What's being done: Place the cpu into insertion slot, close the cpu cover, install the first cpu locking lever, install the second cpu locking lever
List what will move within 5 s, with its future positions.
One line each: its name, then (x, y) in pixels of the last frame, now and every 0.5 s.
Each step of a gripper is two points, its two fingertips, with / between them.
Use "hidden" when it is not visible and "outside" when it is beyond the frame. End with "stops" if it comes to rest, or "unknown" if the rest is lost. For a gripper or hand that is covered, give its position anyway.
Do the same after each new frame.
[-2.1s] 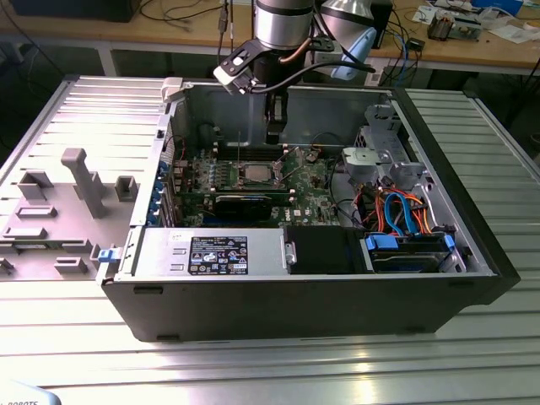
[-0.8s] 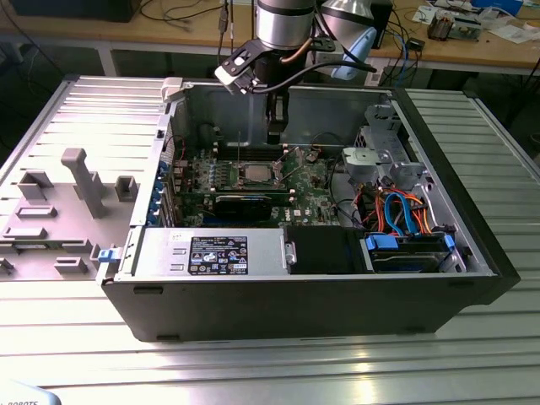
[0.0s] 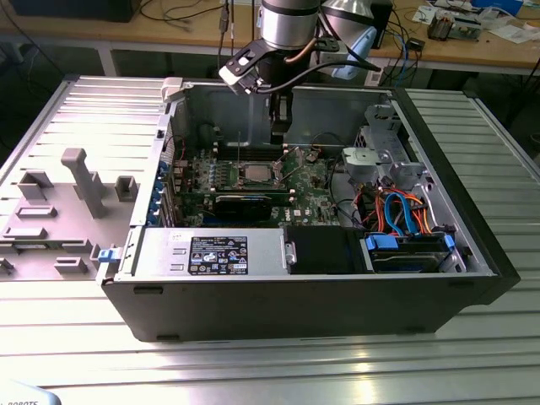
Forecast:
gripper: (274, 143)/(274, 142) (276, 143)/(276, 143) (276, 143)/(276, 143) (290, 145)/(290, 145) (300, 148)/(300, 147) (303, 148)/(303, 148) (303, 148)/(303, 148) (307, 149)/(307, 149) (311, 152)/(311, 151) (312, 155)/(312, 155) (312, 156)/(312, 156)

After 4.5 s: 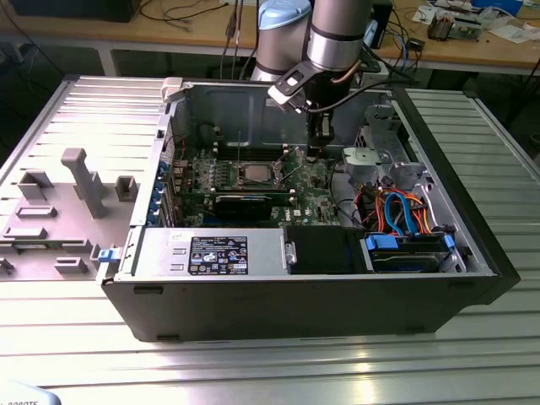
gripper: (312, 155)/(312, 155) (312, 156)/(312, 156) (312, 157)/(312, 156) (312, 157)/(312, 156) (313, 158)/(313, 157) (312, 160)/(312, 160) (309, 160)/(309, 160) (302, 160)/(302, 160) stops

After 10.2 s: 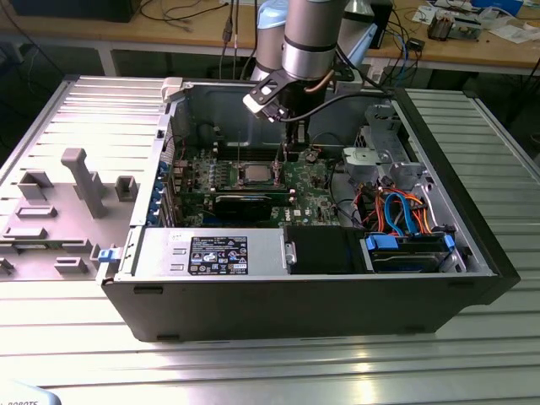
metal CPU socket cover: (280, 162) (279, 162) (279, 162) (278, 162) (278, 162) (278, 162) (278, 162) (278, 162) (278, 162) (277, 162) (269, 166)

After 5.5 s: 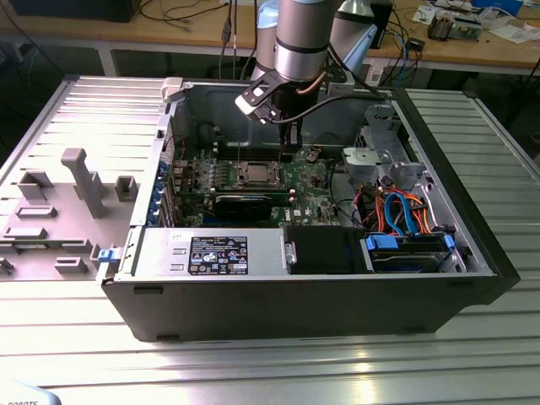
gripper: (285, 161)/(285, 161) (285, 161)/(285, 161) (283, 161)/(283, 161) (279, 161)/(279, 161) (279, 161)/(279, 161) (279, 161)/(279, 161) (279, 161)/(279, 161) (279, 161)/(279, 161) (277, 161)/(277, 161) stops

